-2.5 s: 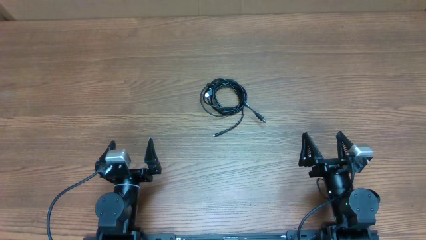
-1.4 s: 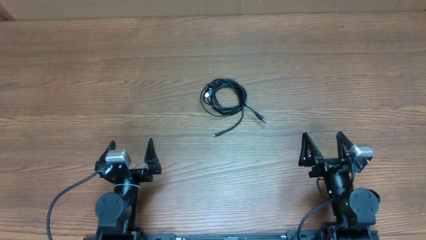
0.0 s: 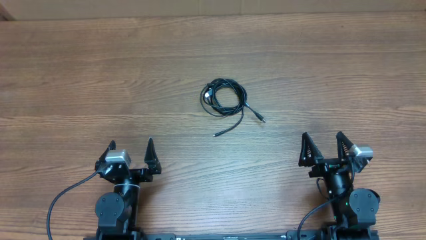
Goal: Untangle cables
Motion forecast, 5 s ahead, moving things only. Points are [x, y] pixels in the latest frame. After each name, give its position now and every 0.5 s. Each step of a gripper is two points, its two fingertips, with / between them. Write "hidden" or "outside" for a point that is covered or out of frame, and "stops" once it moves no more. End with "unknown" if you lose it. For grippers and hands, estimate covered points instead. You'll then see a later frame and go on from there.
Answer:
robot's left gripper: [116, 143]/[150, 140] [116, 143]/[150, 140] [116, 143]/[150, 140] [116, 143]/[150, 140] [116, 143]/[150, 140] [116, 142]/[150, 140] [116, 142]/[150, 140] [113, 140]/[149, 138] [132, 130]/[170, 144] [142, 81]/[177, 94] [189, 72]/[216, 79]
robot's right gripper: [306, 134]/[337, 133] [306, 134]/[337, 133] [306, 134]/[337, 132] [306, 133]/[334, 129] [309, 109]/[336, 107] [294, 78]/[322, 85] [289, 75]/[317, 83] [272, 83]/[300, 88] [271, 86]/[299, 90] [271, 79]/[299, 81] [271, 80]/[298, 83]

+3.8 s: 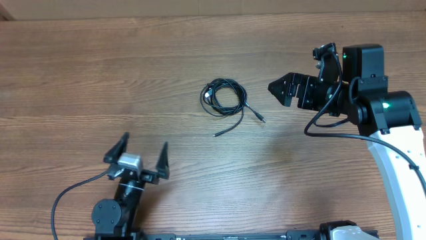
bundle of black cables: [227, 101] [227, 101] [227, 101] [227, 101] [227, 99] [229, 69] [234, 52] [242, 57] [246, 59] [230, 89] [230, 89]
robot's left gripper: [131, 133]/[166, 142] [130, 105]/[169, 122] [178, 61]/[209, 72] [192, 88]/[208, 87] [204, 96]/[204, 96] [231, 38]/[231, 38] [244, 25]/[244, 25] [253, 26]/[253, 26] [226, 17]/[226, 17] [170, 4]/[170, 4] [197, 32]/[205, 32]
robot's right gripper: [271, 87]/[299, 92] [271, 82]/[299, 85] [271, 79]/[299, 82] [270, 80]/[297, 83] [265, 84]/[292, 89] [262, 74]/[287, 79] [255, 69]/[278, 72] [243, 59]/[265, 64] [248, 68]/[265, 79] [260, 82]/[278, 93] [270, 89]/[291, 101]

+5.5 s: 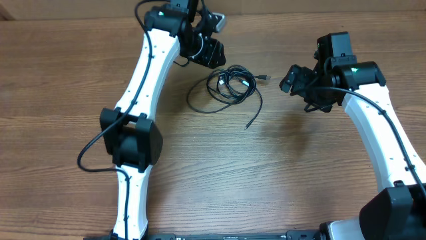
bundle of black cables: [230, 89] [230, 89] [230, 89] [234, 81] [227, 65] [208, 70] [205, 91] [201, 112] [199, 118] [201, 115] [207, 116]
robot's left gripper: [212, 58]/[224, 62] [212, 69]/[222, 77] [215, 65]/[222, 73] [217, 75]/[217, 75] [228, 22]/[228, 22] outside outside outside [215, 3]/[215, 3] [248, 36]/[248, 36] [261, 44]/[288, 57]
robot's right gripper: [283, 85]/[309, 99] [279, 88]/[306, 99] [278, 89]/[306, 98] [275, 86]/[302, 95] [261, 76]/[286, 84] [257, 74]/[280, 81] [242, 78]/[266, 82] [239, 79]/[263, 83] [257, 85]/[285, 96] [301, 87]/[328, 106] [325, 85]/[348, 107]

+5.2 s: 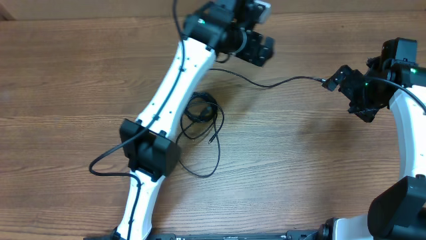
bundle of black cables: [207, 116] [207, 116] [207, 116] [207, 116] [208, 115] [216, 79] [224, 89] [231, 97] [231, 93] [225, 84] [226, 81]
robot's left gripper: [242, 44]/[269, 53] [200, 67]/[226, 71] [180, 94]/[199, 96] [178, 99]/[188, 99] [186, 101]/[186, 101] [199, 57]/[199, 57] [208, 60]/[208, 60] [228, 71]/[228, 71] [219, 67]/[219, 67] [202, 55]/[202, 55] [211, 53]/[212, 53]
robot's right gripper: [325, 85]/[349, 107] [324, 85]/[349, 106] [323, 86]/[348, 106] [317, 83]/[343, 102] [315, 84]/[340, 102] [260, 70]/[279, 78] [232, 54]/[250, 63] [235, 49]/[245, 56] [273, 67]/[273, 67] [315, 84]/[316, 85] [268, 53]/[283, 60]

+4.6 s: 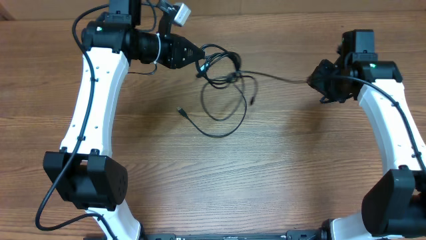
bundle of black cables: [224, 83] [226, 80] [226, 79] [225, 80] [223, 81] [231, 86] [238, 91] [230, 96] [221, 101] [217, 106] [218, 96]
robot's left gripper: [202, 53]/[202, 53] [214, 50]/[214, 50] [211, 45]/[211, 45] [208, 45]/[208, 45] [212, 51]/[213, 51] [192, 60]/[192, 60] [195, 66]/[196, 66] [191, 69]/[191, 69] [196, 87]/[214, 91] [202, 96]/[214, 99] [213, 98]/[214, 98]
robot's right gripper: [306, 79]/[317, 87] [258, 54]/[271, 61] [235, 53]/[245, 64] [223, 46]/[233, 58] [211, 53]/[218, 61] [238, 70]/[238, 70] [289, 94]/[289, 94] [285, 81]/[304, 89] [282, 82]/[304, 91] [282, 80]/[305, 90] [277, 76]/[301, 86]

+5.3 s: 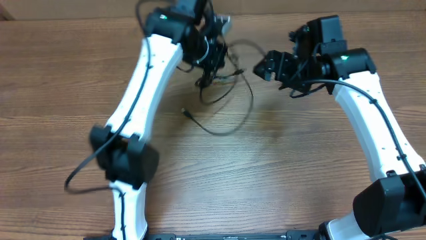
bundle of black cables: [220, 79] [224, 59] [232, 55] [217, 62] [193, 67] [198, 86] [211, 109] [220, 109] stops
robot's left gripper: [224, 62]/[224, 62] [226, 40]/[226, 40] [236, 33]/[236, 33] [182, 14]/[182, 14] [176, 12]/[176, 12] [200, 35]/[200, 35] [208, 61]/[227, 68] [210, 66]/[227, 71] [224, 86]/[236, 89] [228, 89]/[229, 89] [227, 87]/[227, 87]
robot's right gripper: [255, 70]/[279, 78] [224, 57]/[244, 64] [226, 54]/[246, 72] [263, 84]/[284, 102] [275, 89]/[299, 103] [270, 62]/[297, 69] [273, 67]/[302, 75] [276, 71]/[307, 78] [279, 73]/[310, 81] [278, 75]/[309, 82] [278, 79]/[309, 87]

